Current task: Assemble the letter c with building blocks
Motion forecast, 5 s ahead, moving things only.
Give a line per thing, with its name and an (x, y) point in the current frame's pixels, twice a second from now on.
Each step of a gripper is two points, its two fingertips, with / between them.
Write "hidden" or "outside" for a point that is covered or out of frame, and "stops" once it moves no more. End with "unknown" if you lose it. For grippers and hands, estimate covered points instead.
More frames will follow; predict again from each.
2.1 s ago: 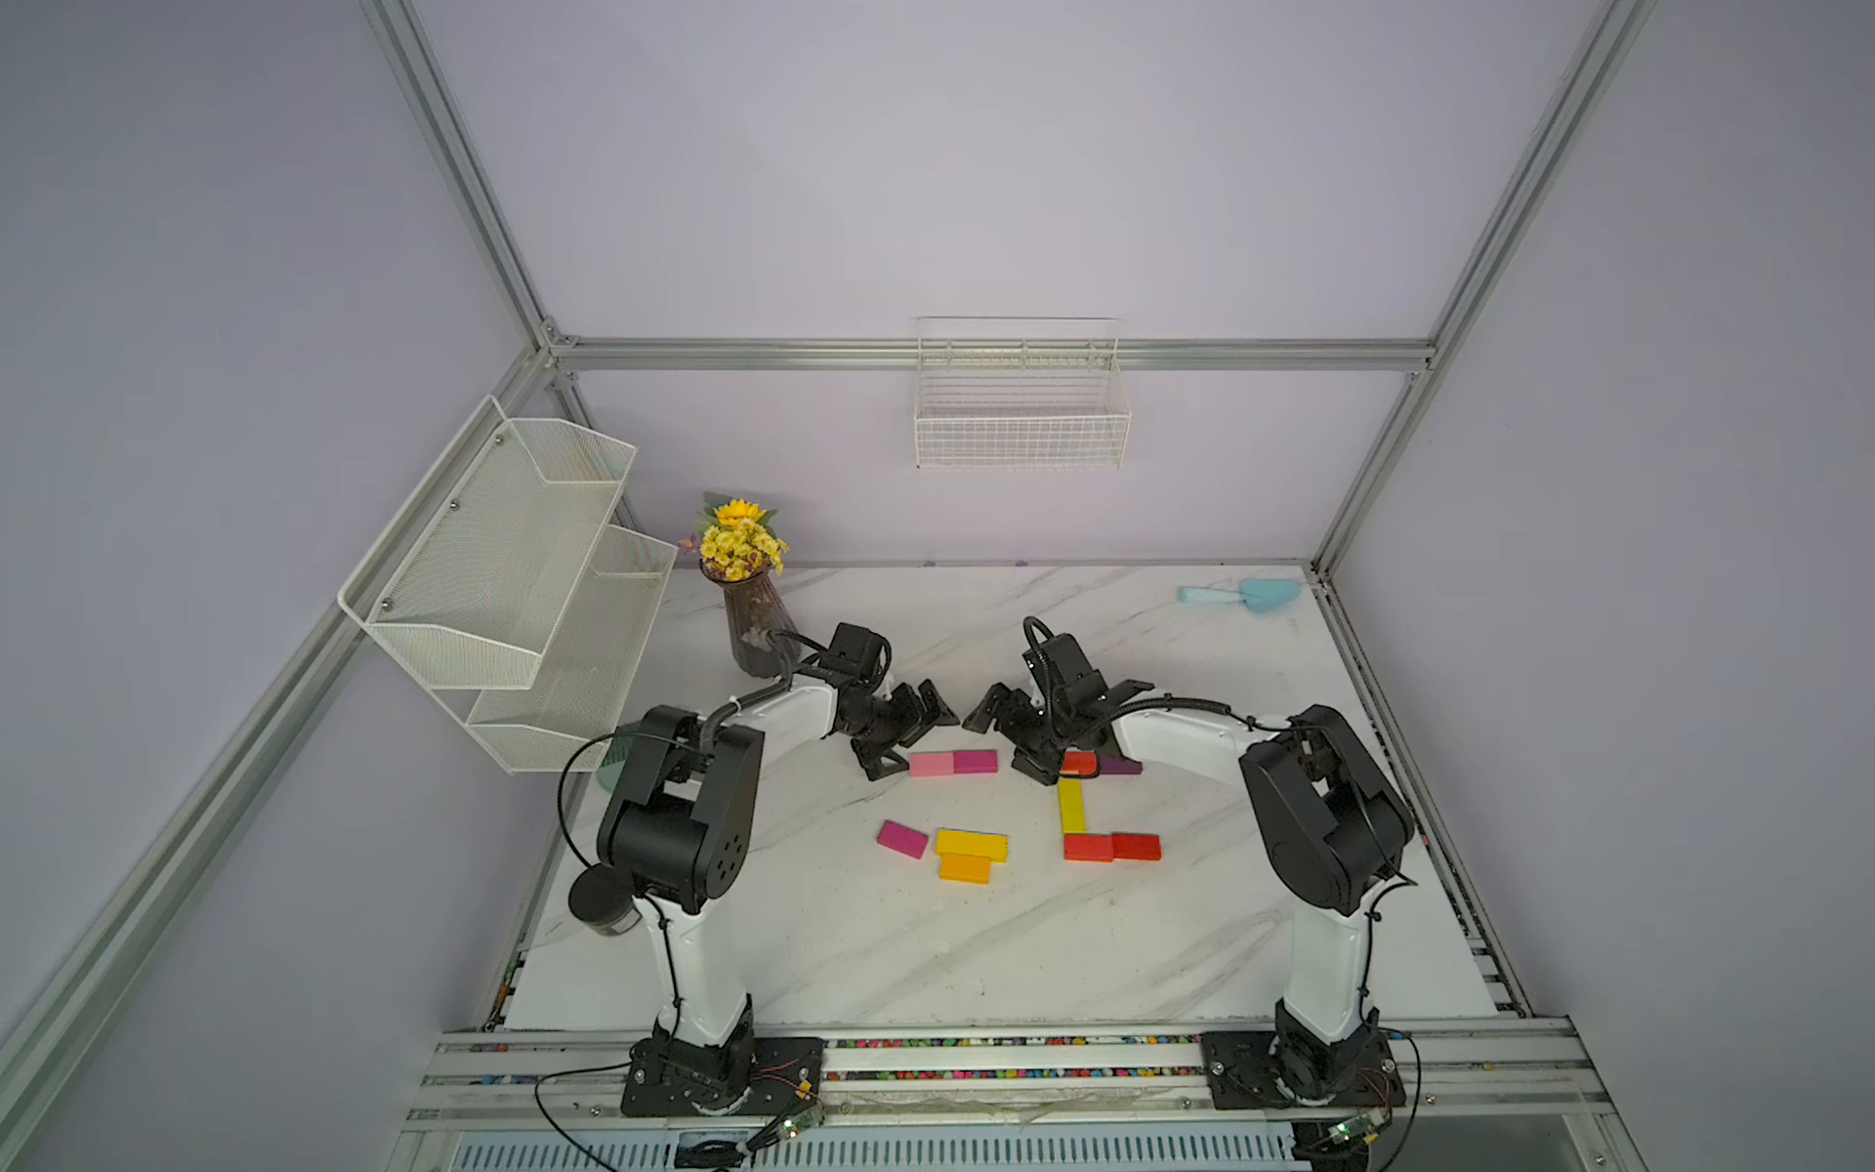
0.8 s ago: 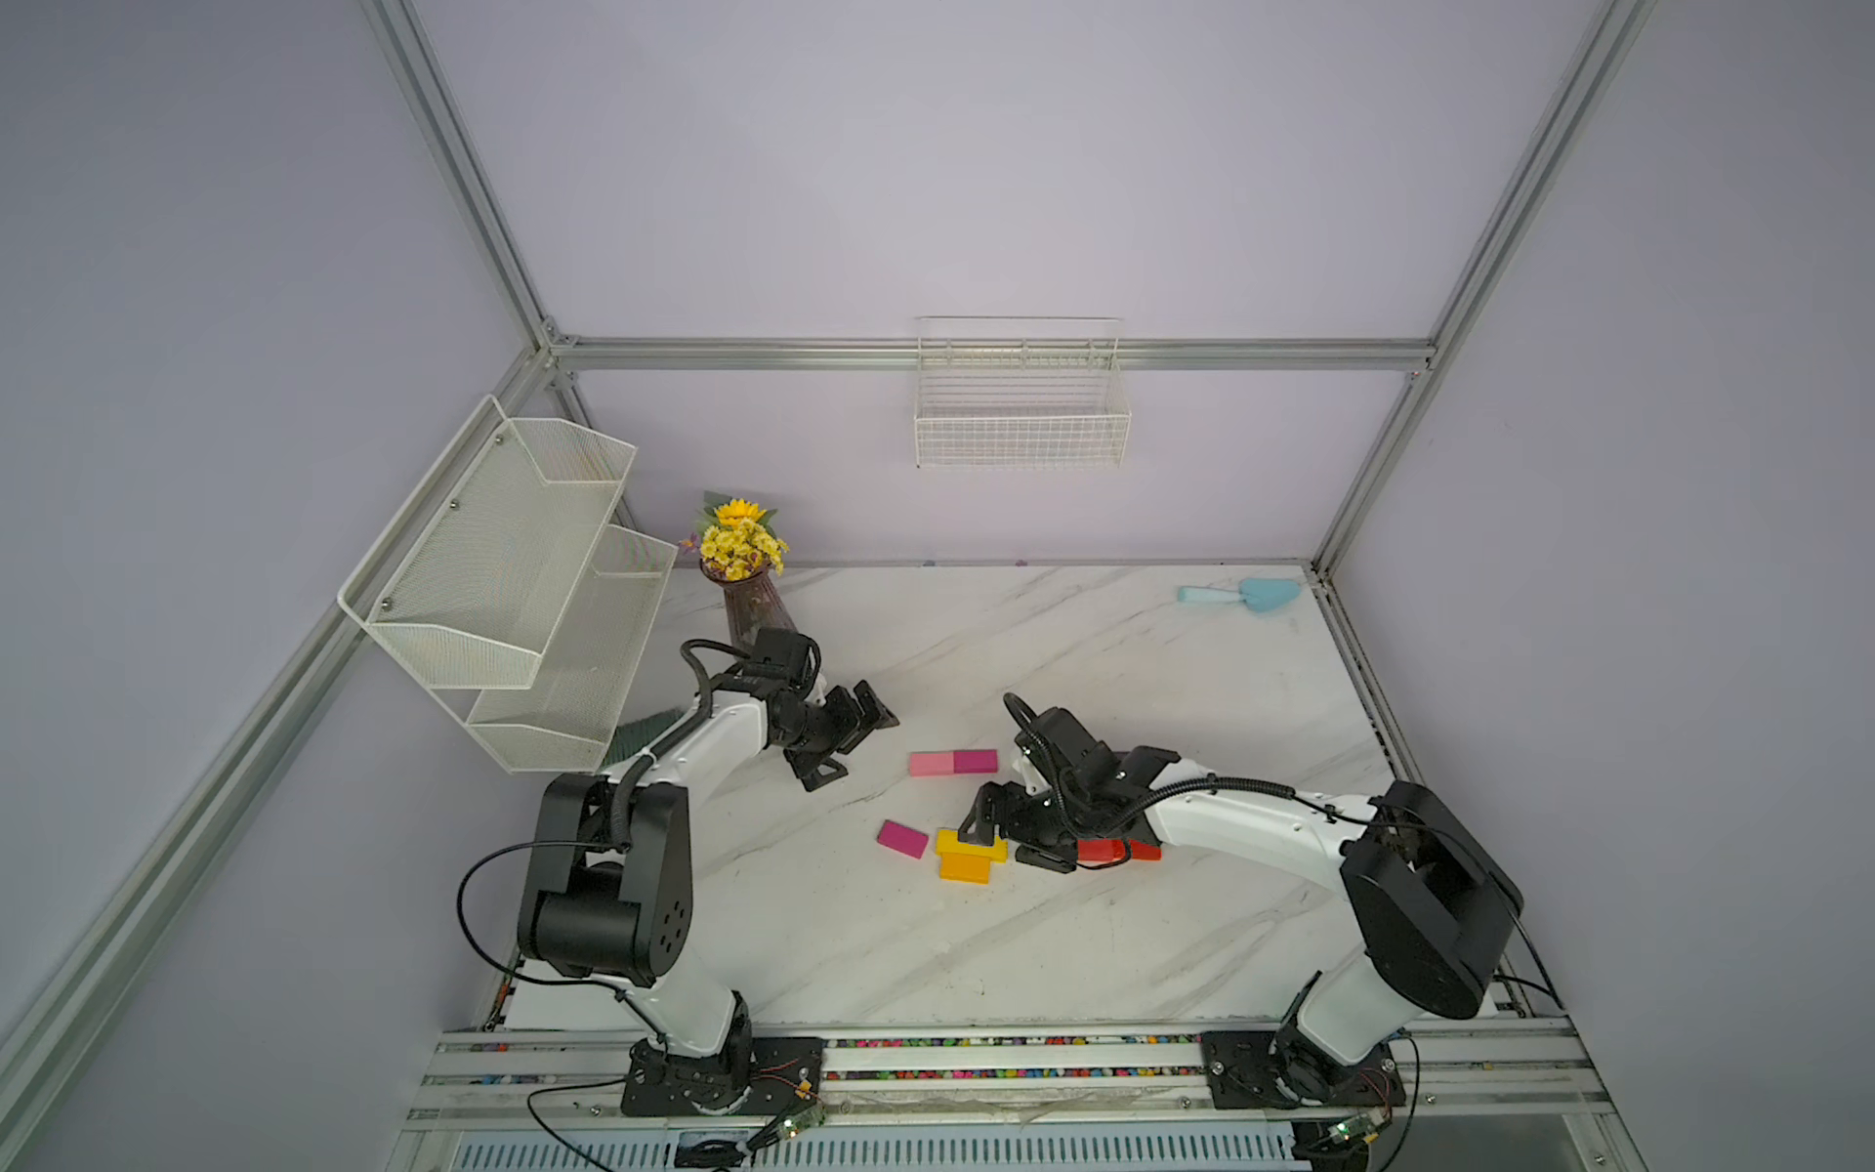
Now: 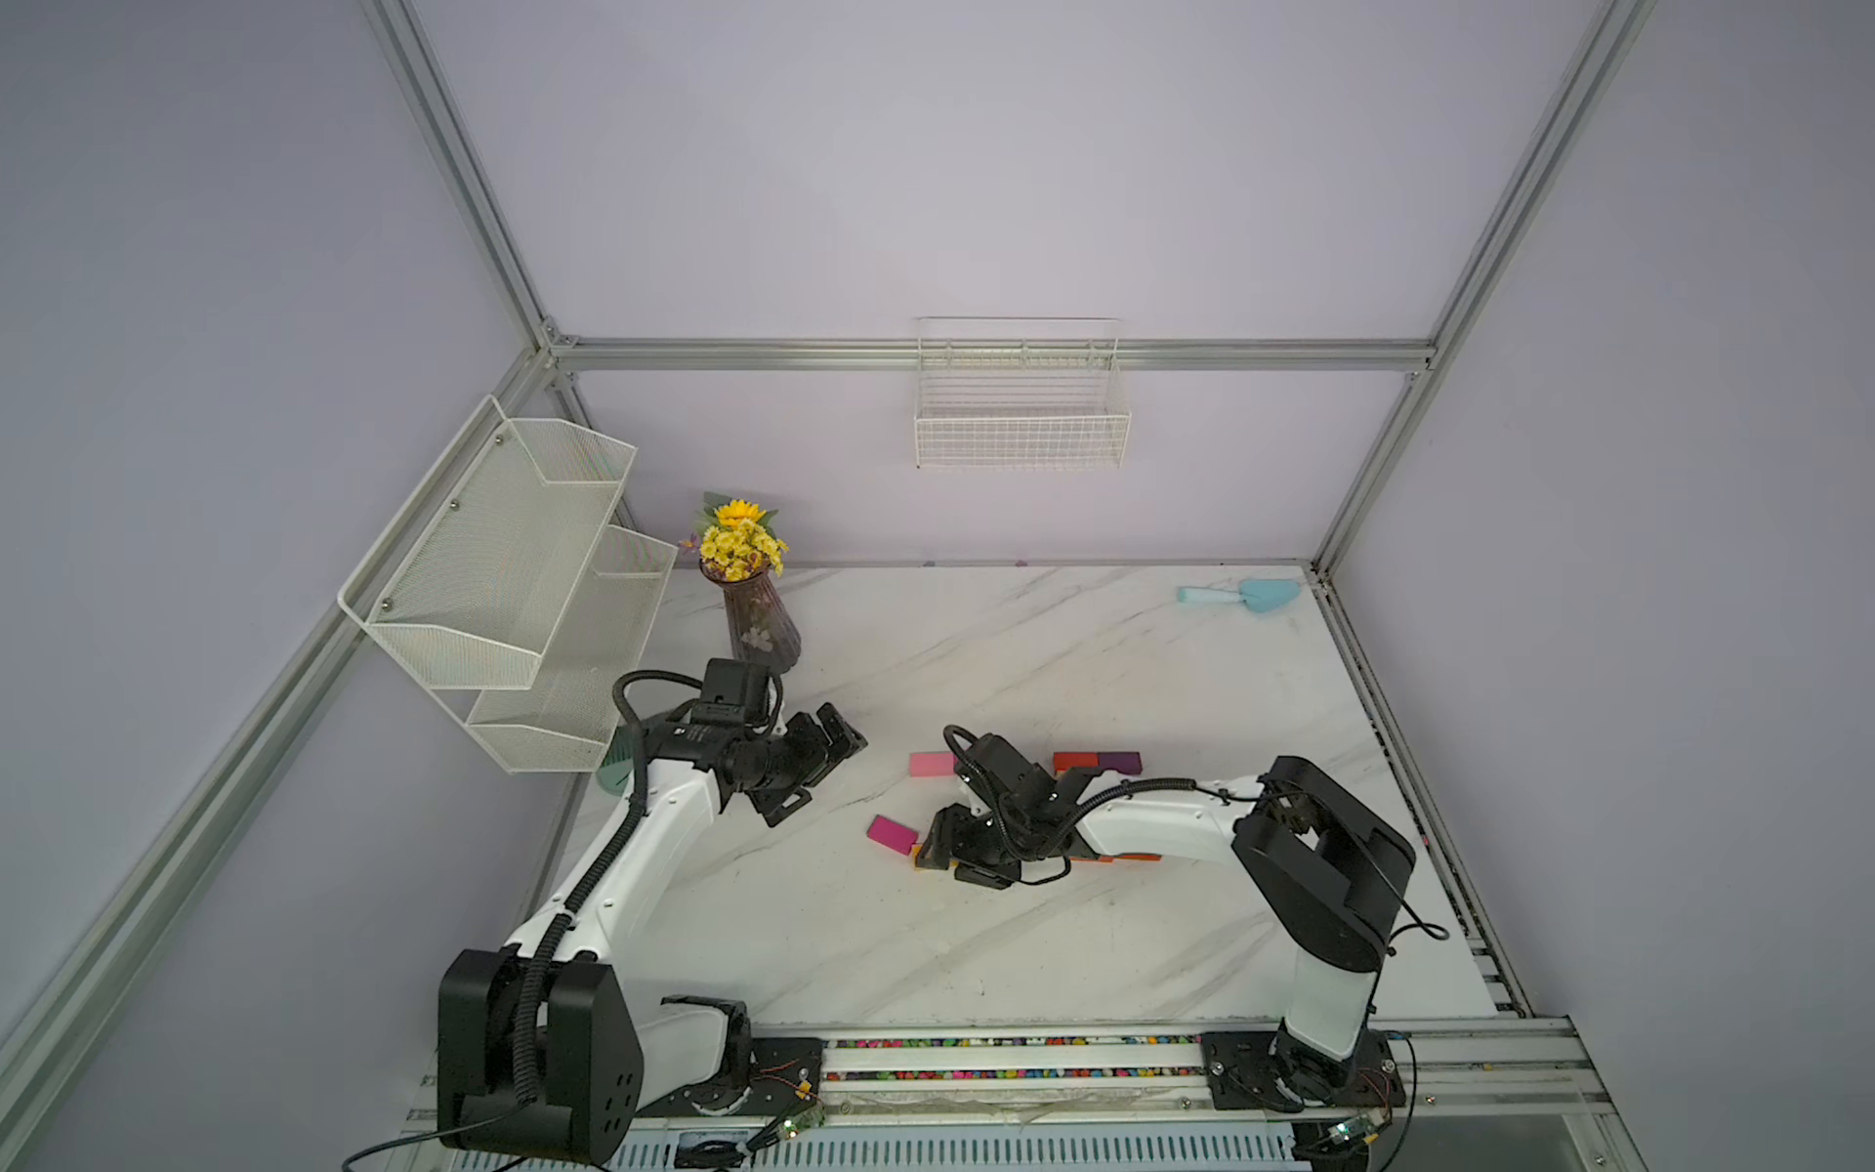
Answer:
magenta block: (894, 835) (855, 812) (832, 785) stops
long yellow block: hidden (967, 835) (970, 829) (970, 829) (970, 829) (969, 829) (959, 827) (935, 820) stops
short orange block: (941, 858) (896, 838) (867, 812) stops
robot's left gripper: (812, 793)/(865, 743) (804, 797)/(857, 746) (798, 791)/(849, 736) (808, 772)/(856, 718) (816, 760)/(862, 706) (819, 756)/(864, 702) (820, 761)/(864, 707) (818, 771)/(863, 717) (818, 775)/(862, 721) (822, 779)/(865, 724) (849, 809)/(886, 749)
robot's right gripper: (916, 864)/(954, 878) (853, 837)/(889, 850) (810, 815)/(849, 831) (883, 779)/(933, 787) (949, 830)/(1001, 814) (963, 850)/(996, 836) (953, 853)/(973, 846) (922, 840)/(943, 839) (907, 838)/(937, 838) (897, 833)/(940, 838) (924, 788)/(969, 806)

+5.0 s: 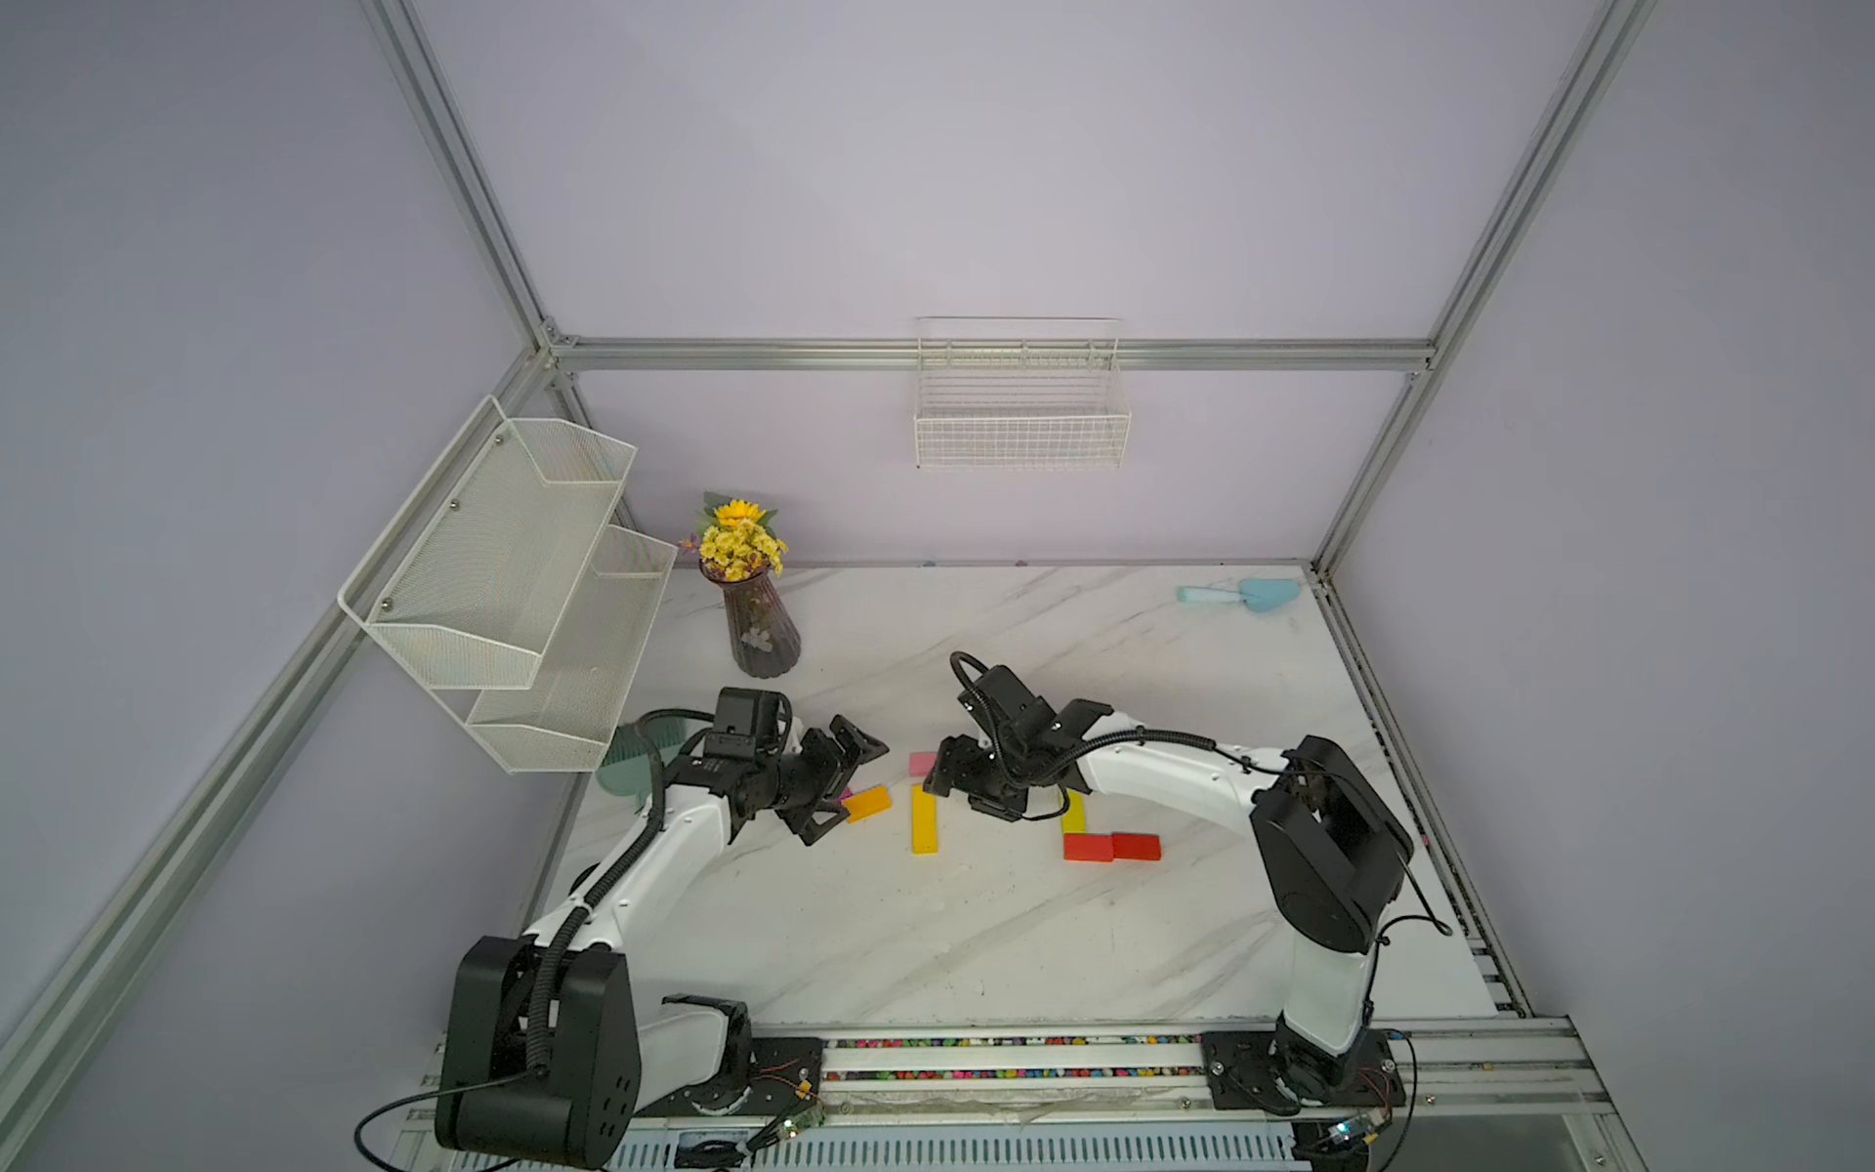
robot's left gripper: (849, 809)/(886, 749) (900, 876)/(935, 810) (922, 866)/(945, 797) (930, 853)/(948, 784) (926, 855)/(943, 787) (927, 851)/(943, 783) stops
robot's right gripper: (924, 788)/(969, 806) (961, 775)/(1011, 801) (989, 775)/(1041, 803) stops

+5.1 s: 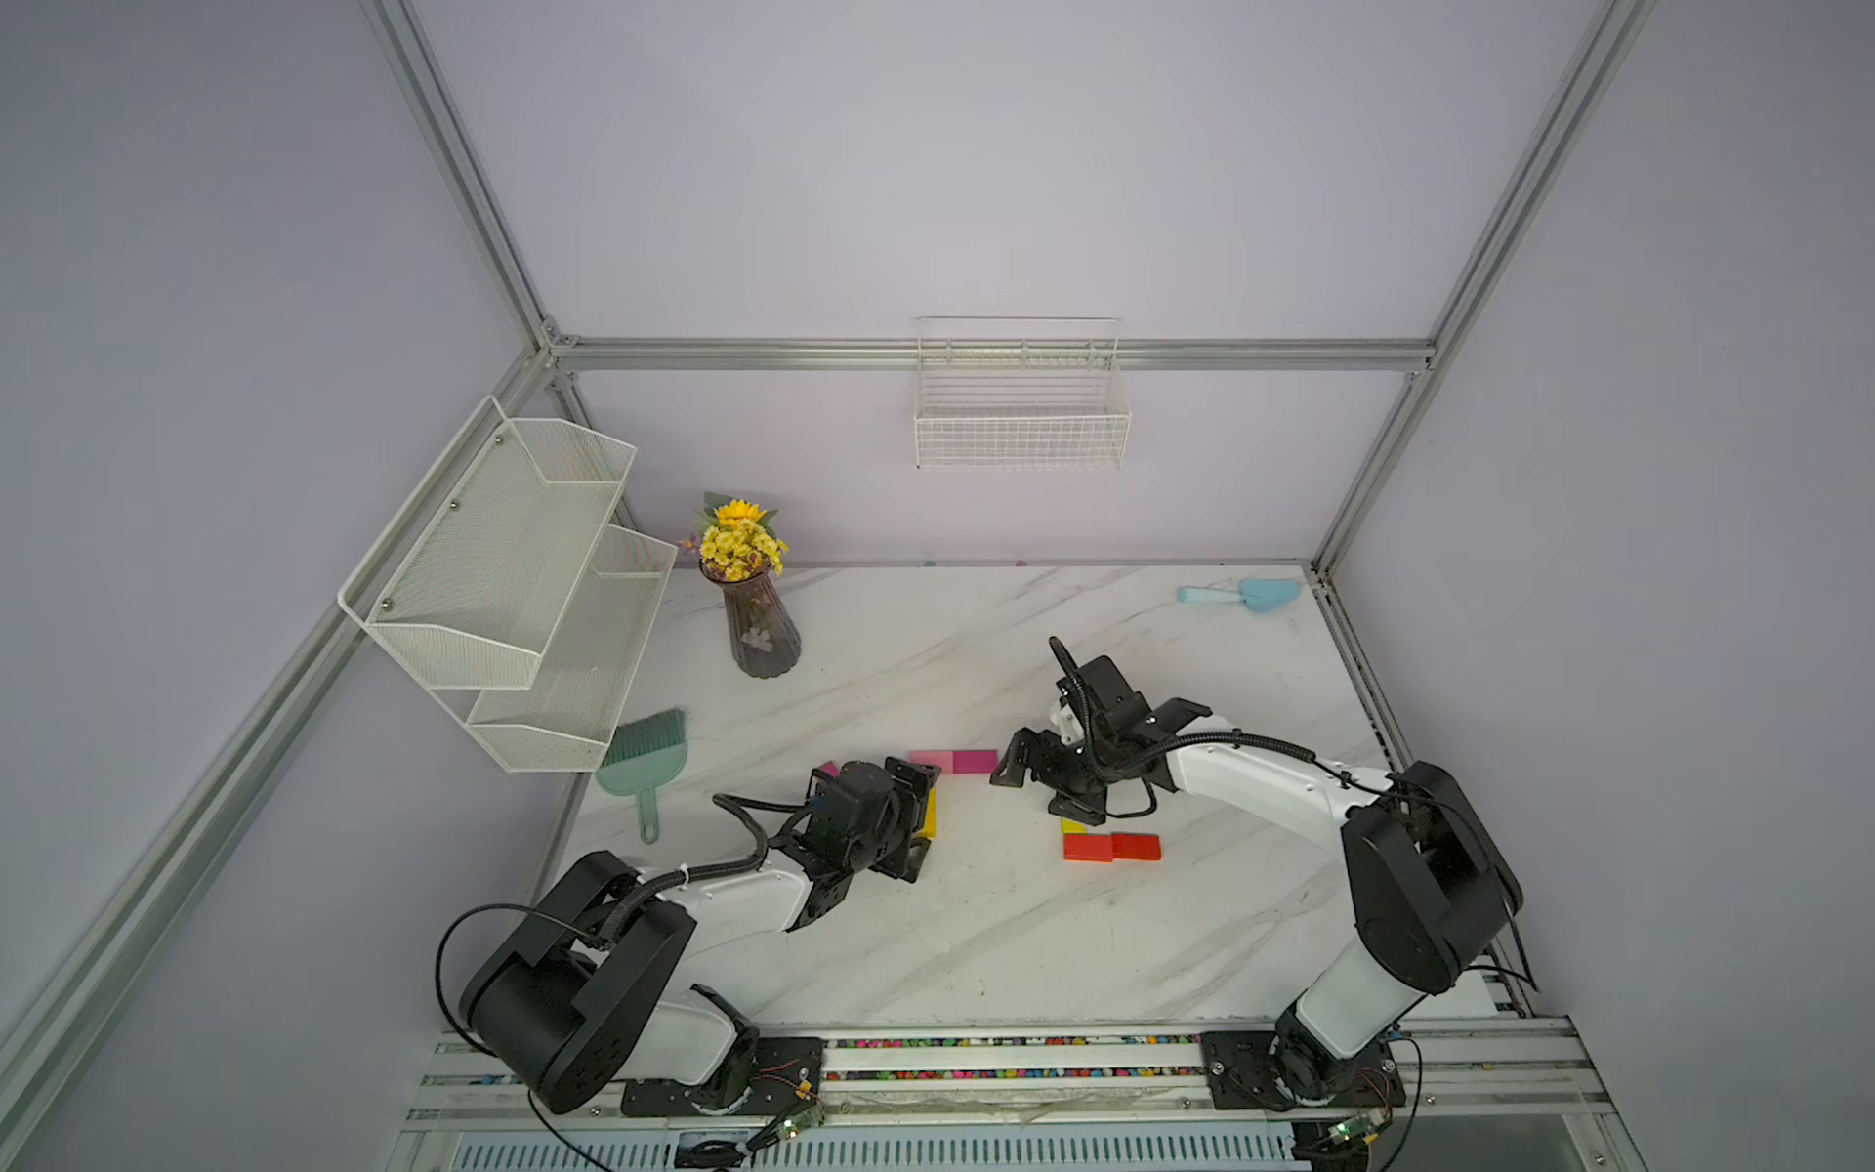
robot's left gripper: (926, 837)/(938, 770) (921, 834)/(935, 766) (844, 804)/(878, 739) (818, 820)/(870, 767) stops
robot's right gripper: (993, 779)/(1047, 808) (989, 777)/(1042, 806) (944, 796)/(995, 826) (893, 797)/(939, 831) (892, 779)/(937, 815) (903, 765)/(946, 802) (893, 757)/(935, 793) (892, 756)/(934, 793) (892, 757)/(934, 794) (892, 756)/(934, 793) (893, 735)/(934, 771)

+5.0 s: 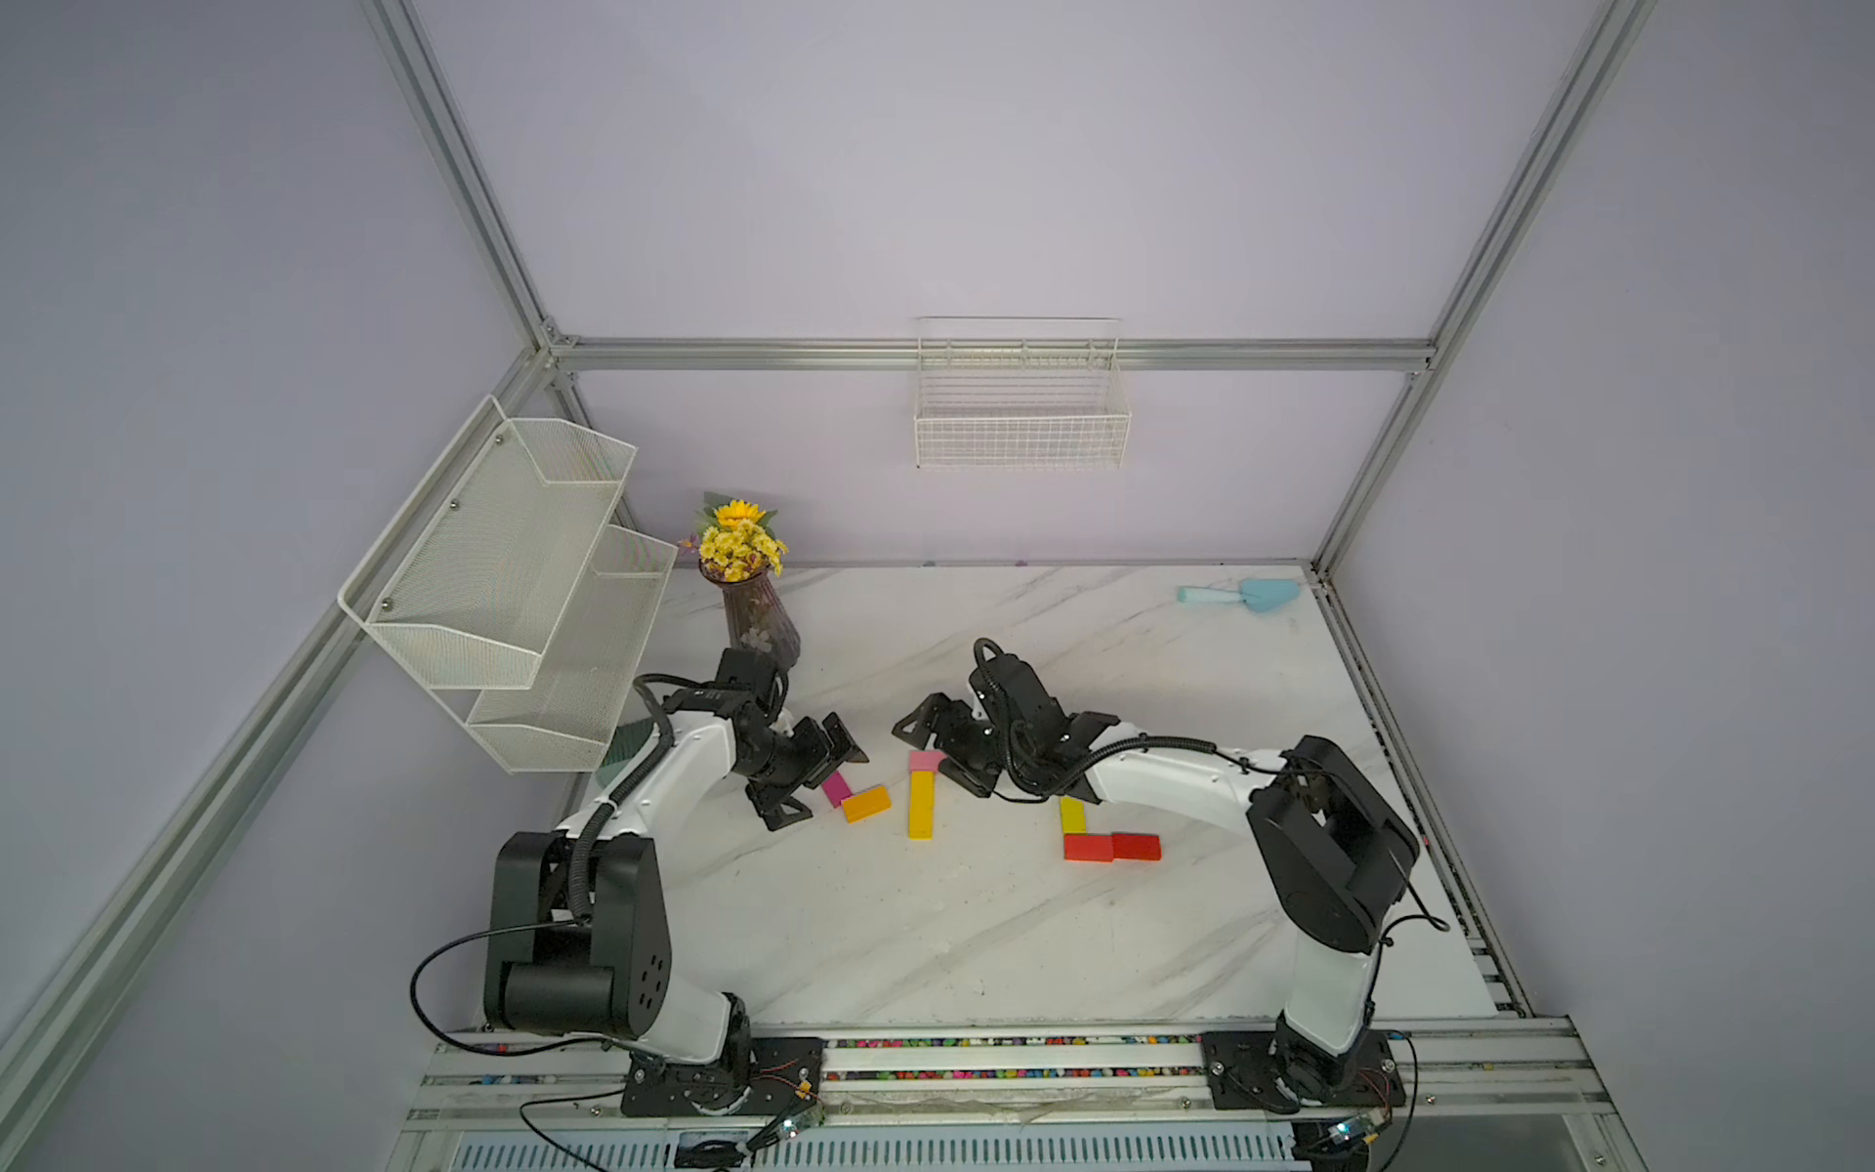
short orange block: (864, 803) (864, 803) (864, 803) (864, 803) (861, 806) (871, 812) (915, 847) (940, 880) (926, 873) (926, 873) hidden
robot's left gripper: (814, 811)/(867, 760) (847, 813)/(913, 779) (839, 822)/(906, 791) (836, 822)/(895, 795) (841, 814)/(883, 796) (842, 812)/(883, 794) (899, 854)/(946, 845) (920, 877)/(965, 874) (904, 870)/(951, 866) (878, 874)/(953, 865) (897, 900)/(965, 869)
robot's right gripper: (895, 730)/(937, 767) (992, 721)/(1055, 743) (1062, 725)/(1133, 740) (1063, 730)/(1134, 740) (1045, 729)/(1113, 739) (1032, 727)/(1098, 738) (1022, 756)/(1082, 774) (1023, 761)/(1079, 786) stops

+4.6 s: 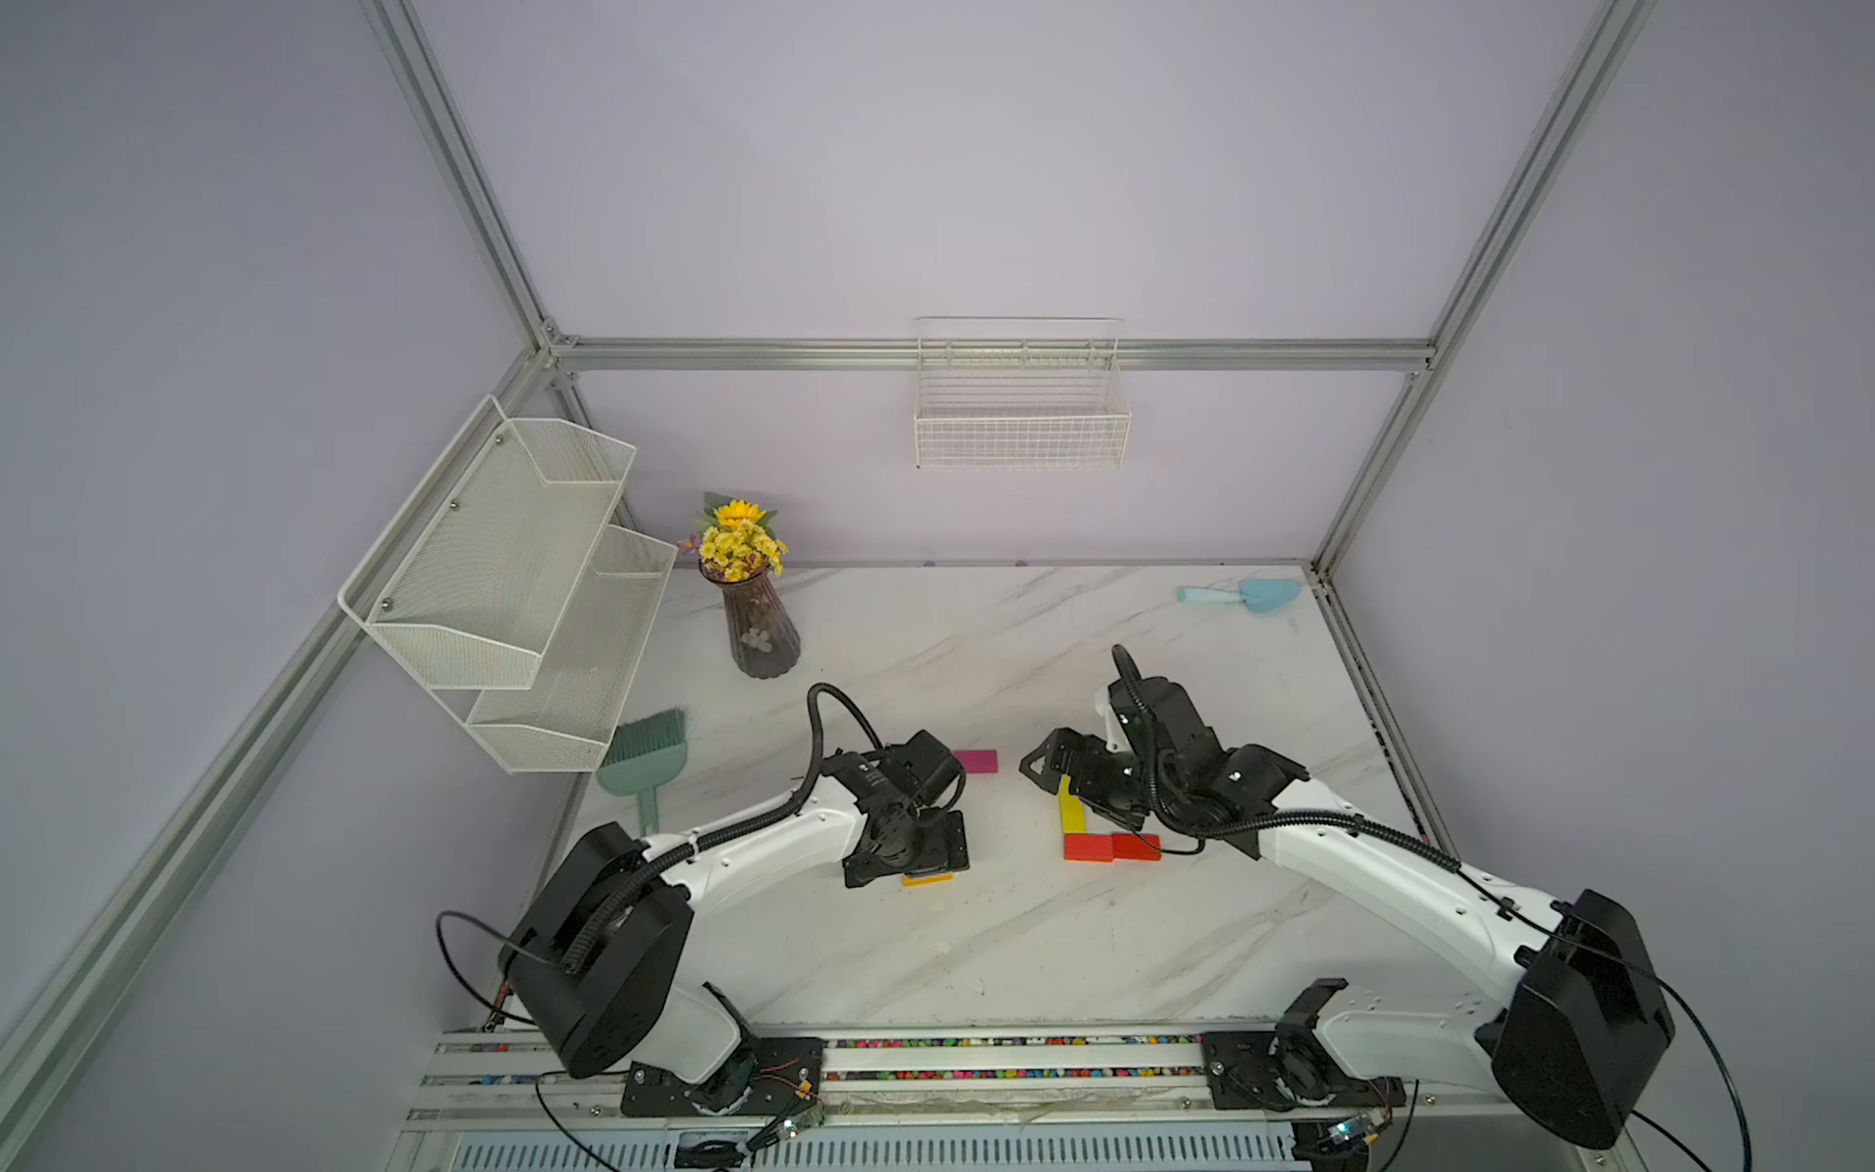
robot's left gripper: (880, 871)/(955, 859) (905, 902)/(972, 869) (931, 889)/(995, 856) (927, 881)/(991, 847) (918, 865)/(982, 829) (924, 884)/(985, 846) (940, 875)/(999, 835) (928, 876)/(988, 836) (882, 871)/(939, 824) (884, 877)/(939, 830) (901, 863)/(955, 818)
robot's right gripper: (1021, 767)/(1076, 796) (1020, 768)/(1074, 797) (1019, 769)/(1073, 799) (1018, 769)/(1073, 798) (1017, 771)/(1072, 800) (1015, 775)/(1070, 805) (1011, 776)/(1066, 805) (1010, 776)/(1065, 805) (997, 779)/(1050, 807) (989, 831)/(1042, 861) (983, 810)/(1034, 842)

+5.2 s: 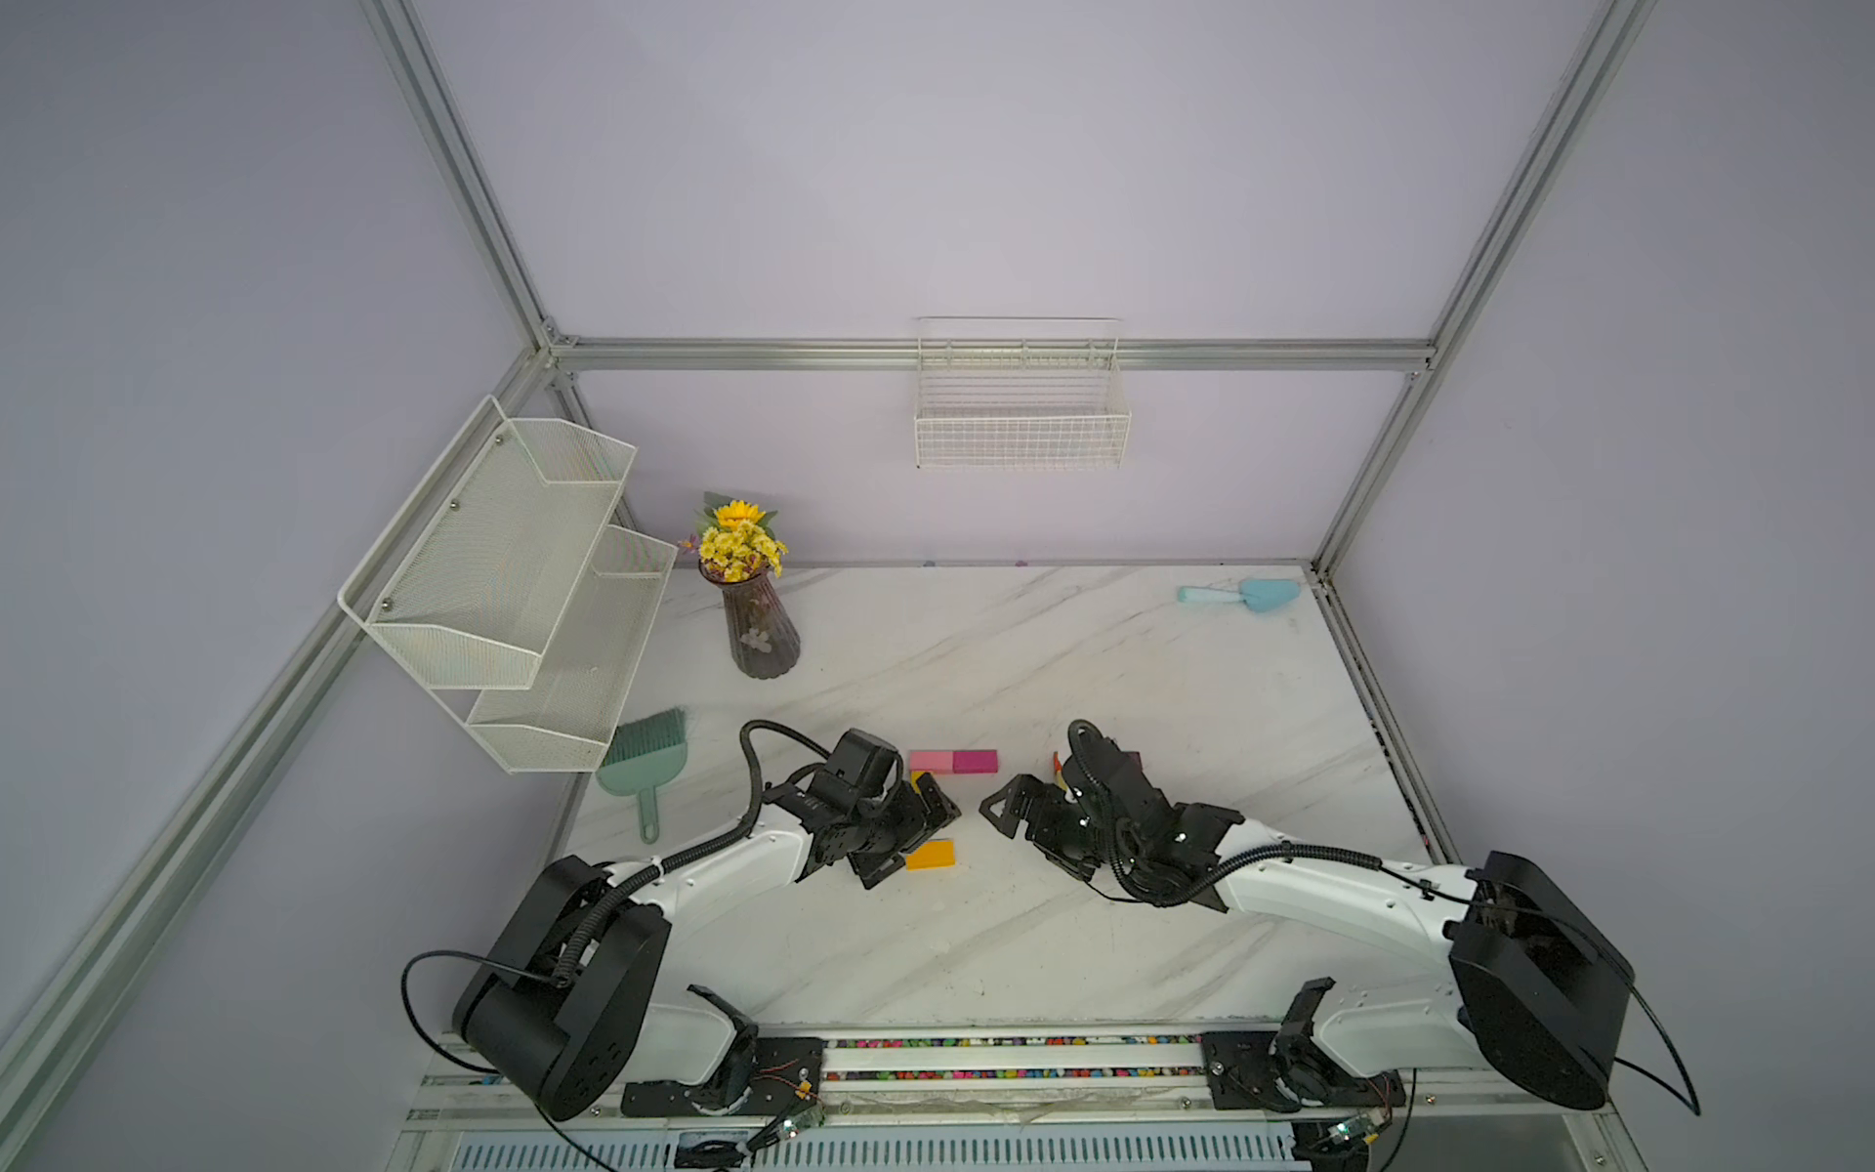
robot's left gripper: (904, 858)/(958, 813) (905, 859)/(959, 814) (906, 858)/(959, 812) (907, 855)/(960, 810) (870, 811)/(919, 761) (816, 807)/(866, 753) stops
robot's right gripper: (982, 808)/(1033, 840) (981, 811)/(1032, 844) (981, 812)/(1032, 844) (982, 807)/(1033, 840) (968, 827)/(1021, 854) (902, 878)/(958, 904) (873, 863)/(921, 895) (874, 853)/(921, 887) (870, 850)/(917, 885) stops

